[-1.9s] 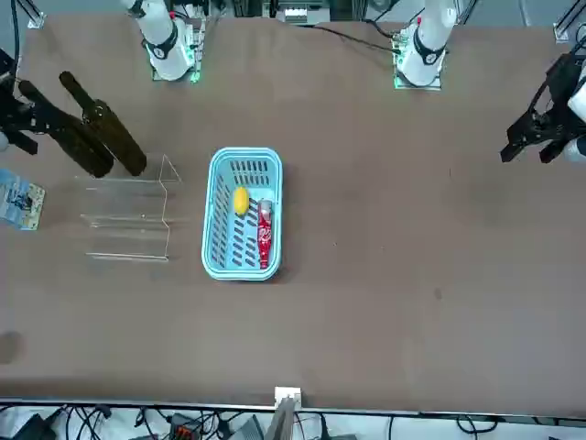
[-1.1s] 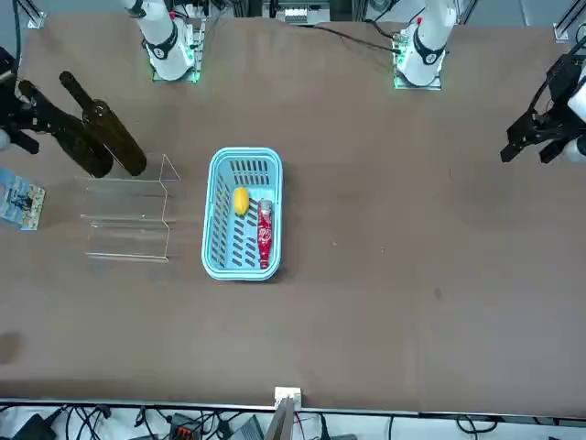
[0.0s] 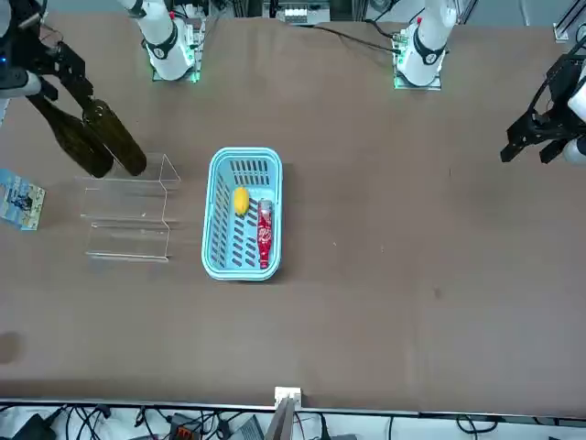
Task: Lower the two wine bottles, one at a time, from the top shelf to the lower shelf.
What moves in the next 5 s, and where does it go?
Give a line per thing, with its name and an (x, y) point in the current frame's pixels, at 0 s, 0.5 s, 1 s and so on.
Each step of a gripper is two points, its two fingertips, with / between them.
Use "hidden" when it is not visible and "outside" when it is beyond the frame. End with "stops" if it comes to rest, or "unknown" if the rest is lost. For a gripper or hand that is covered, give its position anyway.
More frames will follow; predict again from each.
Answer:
brown square-shouldered wine bottle: (108, 128) (108, 128) (108, 128) (107, 130) (106, 131) (102, 160) (102, 200) (108, 226) (116, 228) (121, 224) (121, 221)
left gripper: (55, 98)/(92, 93) (60, 93)/(92, 88) (63, 93)/(93, 88) (66, 94)/(90, 90) (69, 95)/(86, 92) (63, 128)/(78, 125) (62, 174)/(77, 169) (72, 204)/(87, 198) (83, 209)/(97, 202) (90, 208)/(102, 200) (85, 211)/(104, 195)

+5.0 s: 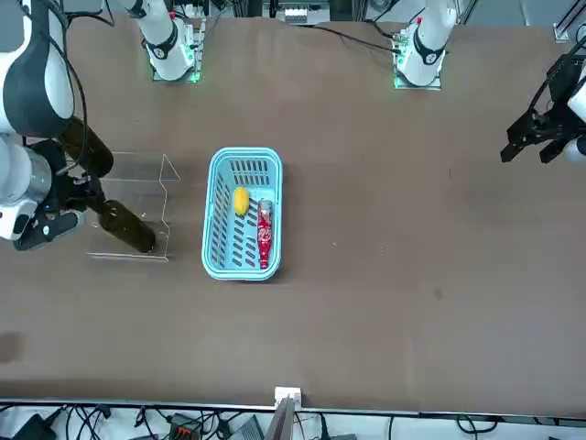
left gripper: (85, 211)/(104, 195) (74, 200)/(103, 186) (44, 165)/(79, 156) (16, 125)/(55, 116) (2, 104)/(42, 94) (4, 102)/(40, 92) (11, 102)/(45, 92) (18, 102)/(50, 92) (23, 102)/(52, 93) (25, 102)/(51, 93) (25, 104)/(49, 96)

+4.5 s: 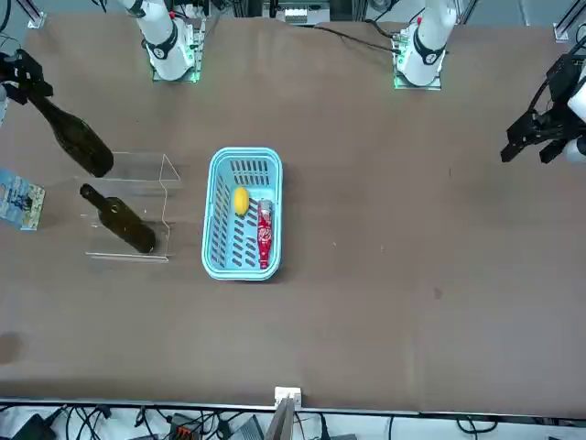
dark green tapered wine bottle: (73, 135) (72, 138) (71, 141) (67, 161) (59, 200) (64, 222) (73, 226) (78, 226) (82, 227) stops
left gripper: (25, 102)/(51, 93) (25, 104)/(49, 96) (25, 107)/(46, 99) (20, 129)/(40, 121) (11, 171)/(32, 161) (21, 196)/(38, 186) (35, 206)/(48, 195) (42, 209)/(54, 199) (46, 211)/(58, 201) (47, 212)/(61, 201) (29, 205)/(54, 193)

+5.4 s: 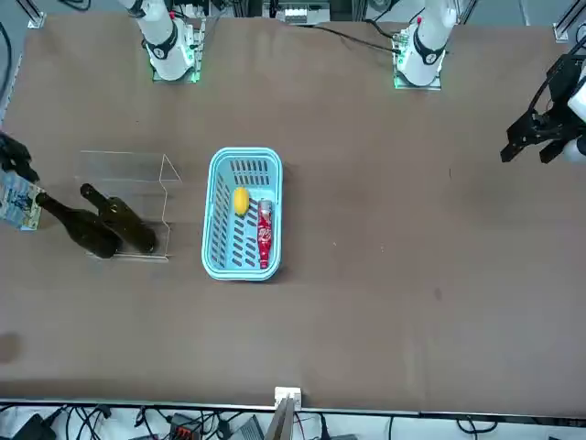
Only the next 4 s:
left gripper: (2, 188)/(38, 180) (1, 154)/(36, 148) (7, 132)/(47, 127) (17, 131)/(60, 127) (19, 140)/(60, 137) (18, 148)/(60, 146) (23, 157)/(64, 155) (30, 165)/(70, 163) (35, 169)/(73, 166)

